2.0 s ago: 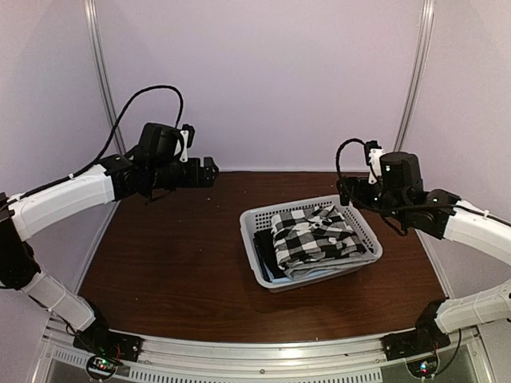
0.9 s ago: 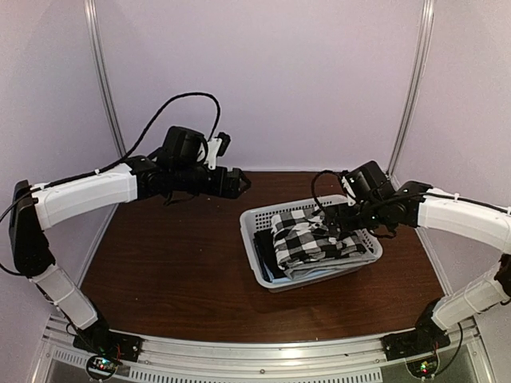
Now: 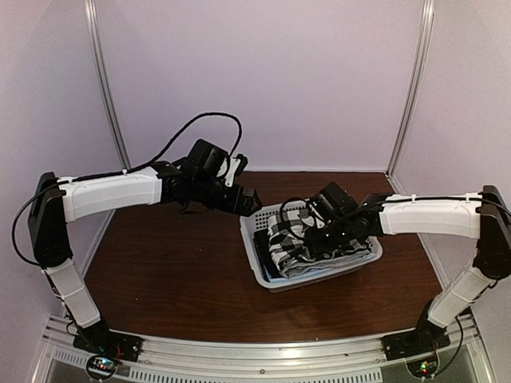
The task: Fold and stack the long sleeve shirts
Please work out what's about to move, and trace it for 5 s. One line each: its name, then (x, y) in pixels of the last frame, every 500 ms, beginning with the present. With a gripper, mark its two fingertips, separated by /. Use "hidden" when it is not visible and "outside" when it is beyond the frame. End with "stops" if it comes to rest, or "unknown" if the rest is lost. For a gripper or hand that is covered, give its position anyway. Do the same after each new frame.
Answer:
black and white plaid shirt: (311, 239) (299, 214) (286, 194) (276, 182) (249, 177) (208, 203) (180, 240) stops
white laundry basket: (310, 243) (301, 225) (300, 222) (299, 221) (299, 221) (299, 221) (299, 221) (299, 221) (301, 220) (300, 215) (300, 215)
folded grey shirt: (323, 245) (312, 223) (309, 219) (308, 218) (308, 218) (308, 218) (308, 218) (308, 218) (310, 217) (308, 212) (308, 212)
left gripper: (261, 207)/(259, 203) (260, 199)/(258, 194) (273, 197)/(270, 189) (276, 185)/(273, 180) (247, 181)/(244, 177) (199, 198)/(197, 194) (160, 223)/(158, 219) (165, 227)/(163, 222) (169, 228)/(169, 221) (171, 227)/(172, 219) (174, 227)/(175, 221)
right gripper: (306, 251)/(303, 239) (298, 208)/(297, 204) (285, 175)/(285, 171) (266, 164)/(266, 160) (237, 160)/(237, 156) (206, 184)/(207, 180) (199, 216)/(199, 211) (203, 219)/(202, 209) (227, 197)/(225, 189) (242, 192)/(240, 183) (244, 192)/(242, 185)

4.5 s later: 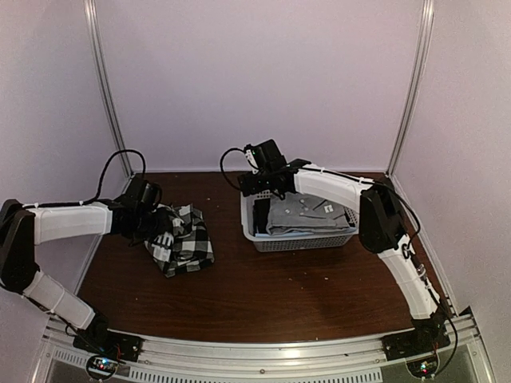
black and white plaid shirt: (180, 242) (181, 242) (182, 242) (182, 242) (183, 242) (184, 242) (184, 242) (200, 227) (221, 207) (255, 203) (248, 230)
white laundry basket: (300, 215) (300, 215) (306, 218) (335, 231) (365, 245) (387, 264) (389, 266) (399, 266) (412, 267) (418, 267) (418, 267)
folded grey shirt: (308, 212) (308, 212) (314, 215) (343, 231) (372, 246) (395, 266) (397, 267) (407, 268) (421, 269) (427, 270) (427, 270)
left gripper: (171, 227)/(172, 219) (174, 227)/(175, 221) (177, 227)/(177, 223) (178, 227)/(178, 223) (178, 227)/(178, 223) (180, 227)/(180, 223) (180, 227)/(180, 223) (199, 208)/(199, 204) (225, 182)/(224, 179) (225, 170)/(224, 166) (186, 192)/(187, 186)
right gripper: (243, 192)/(240, 184) (244, 192)/(242, 185) (250, 194)/(248, 189) (279, 205)/(276, 200) (308, 216)/(305, 211) (333, 228)/(330, 222) (299, 252)/(293, 242) (297, 245)/(292, 235) (298, 223)/(295, 214) (298, 200)/(296, 192) (282, 218)/(277, 208)

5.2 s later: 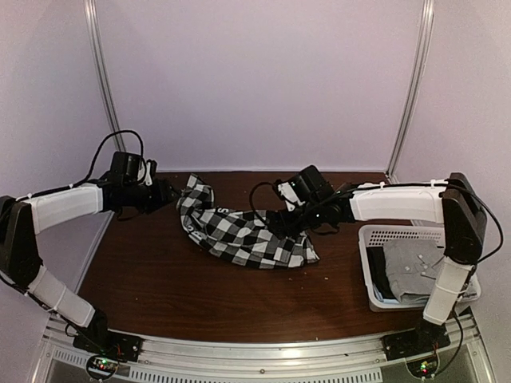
left gripper: (175, 199)/(177, 191) (204, 223)/(203, 211) (210, 232)/(210, 222) (215, 236)/(216, 227) (207, 230)/(207, 221) (197, 221)/(194, 211) (205, 221)/(202, 212) (191, 223)/(189, 216) (175, 225)/(174, 221) (171, 229)/(170, 225) (163, 211)/(162, 208)
right gripper: (275, 235)/(267, 224) (274, 254)/(267, 242) (258, 256)/(253, 248) (242, 249)/(239, 244) (224, 230)/(222, 226) (208, 219)/(206, 215) (207, 208)/(205, 203) (231, 199)/(227, 193) (263, 206)/(257, 199) (272, 221)/(266, 215) (288, 227)/(284, 223)

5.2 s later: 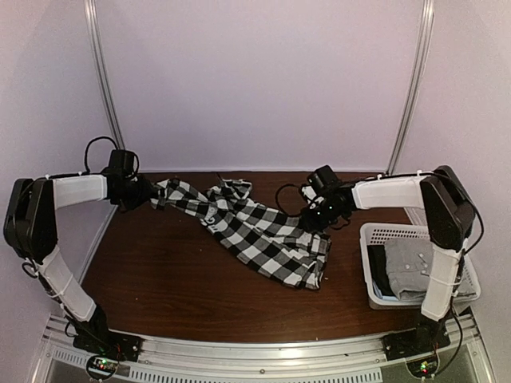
black and white plaid shirt: (255, 232) (248, 230) (241, 227) (246, 223) stops
left gripper: (157, 193)/(156, 190) (149, 171)/(148, 168) (141, 149)/(140, 146) (137, 152)/(136, 148) (130, 149)/(129, 146) (133, 153)/(132, 146) (154, 173)/(153, 164) (189, 208)/(191, 201) (223, 242)/(228, 237) (242, 262)/(248, 258) (241, 265)/(247, 261)
right gripper: (305, 229)/(302, 225) (314, 208)/(311, 204) (322, 188)/(321, 183) (361, 170)/(358, 166) (376, 160)/(374, 157) (358, 167)/(350, 162) (322, 195)/(315, 189) (310, 231)/(305, 223) (299, 266)/(295, 258) (293, 286)/(290, 278) (293, 288)/(290, 282)

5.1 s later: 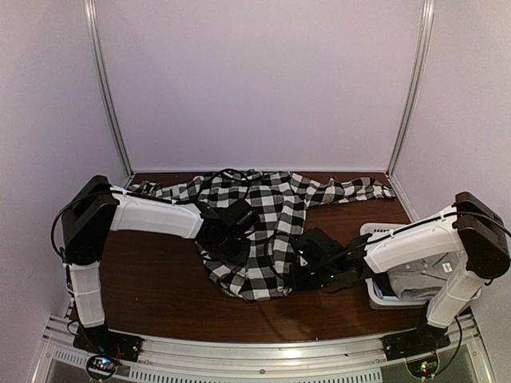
black and white plaid shirt: (249, 225) (249, 225) (251, 226) (253, 227) (251, 230) (247, 236) (244, 242) stops
left gripper: (241, 266)/(247, 262) (236, 260)/(242, 257) (246, 262)/(251, 259) (233, 268)/(237, 266) (187, 283)/(190, 280) (174, 286)/(177, 283) (161, 289)/(164, 285) (168, 274)/(174, 265) (189, 251)/(195, 243) (173, 219)/(179, 212) (155, 206)/(161, 199)
right gripper: (293, 289)/(291, 283) (297, 286)/(295, 282) (309, 287)/(306, 283) (315, 289)/(313, 285) (322, 293)/(320, 289) (320, 284)/(318, 280) (318, 275)/(315, 270) (311, 276)/(303, 266) (289, 270)/(282, 258) (287, 257)/(282, 247) (276, 244)/(272, 234)

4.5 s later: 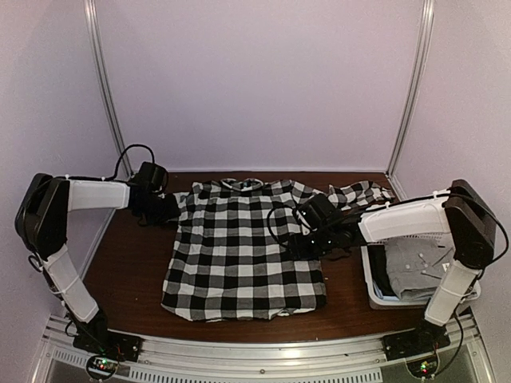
left gripper: (174, 220)/(180, 212) (156, 207)/(162, 200) (137, 193)/(144, 187) (137, 190)/(142, 186) (143, 184)/(145, 182) (170, 166)/(172, 163) (210, 185)/(212, 181) (222, 195)/(224, 191) (227, 197)/(229, 192) (221, 195)/(225, 189) (192, 227)/(197, 220)
right gripper: (287, 258)/(283, 247) (277, 245)/(272, 235) (267, 232)/(262, 222) (266, 231)/(261, 221) (265, 229)/(260, 218) (257, 211)/(254, 201) (238, 197)/(237, 188) (223, 204)/(222, 194) (223, 206)/(223, 199) (227, 199)/(226, 195) (229, 189)/(229, 186)

